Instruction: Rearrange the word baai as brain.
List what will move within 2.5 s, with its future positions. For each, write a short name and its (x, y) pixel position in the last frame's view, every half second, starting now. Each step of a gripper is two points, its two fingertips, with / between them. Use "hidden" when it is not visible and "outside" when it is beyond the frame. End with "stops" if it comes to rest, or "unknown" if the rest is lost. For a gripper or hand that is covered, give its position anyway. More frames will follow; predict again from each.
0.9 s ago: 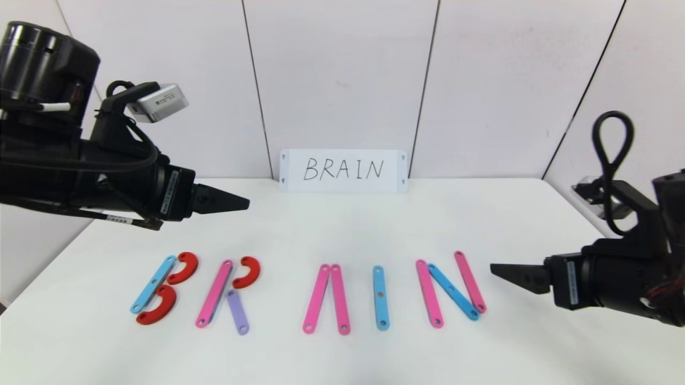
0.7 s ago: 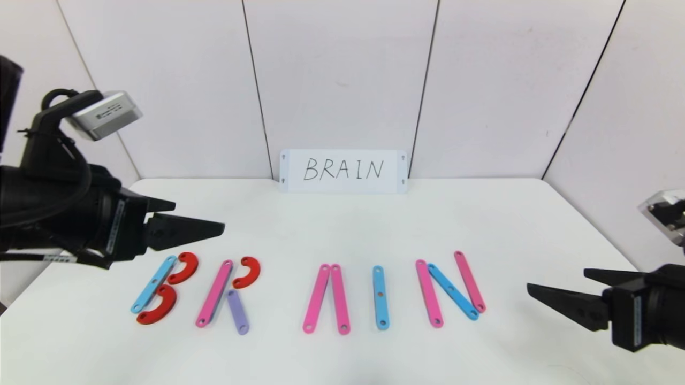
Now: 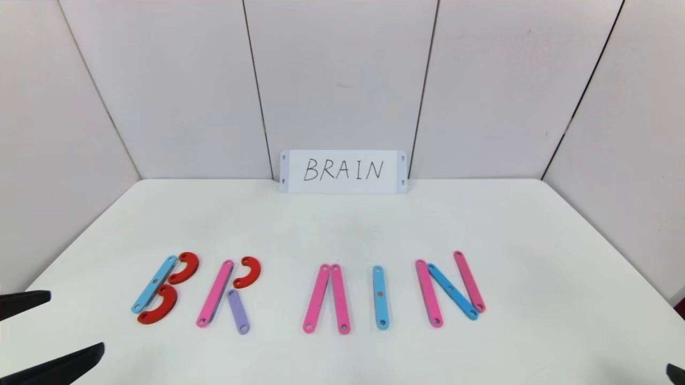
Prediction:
robot's left gripper: (47, 299)/(98, 345) outside outside outside outside outside
robot's right gripper: (681, 366)/outside outside outside outside outside outside

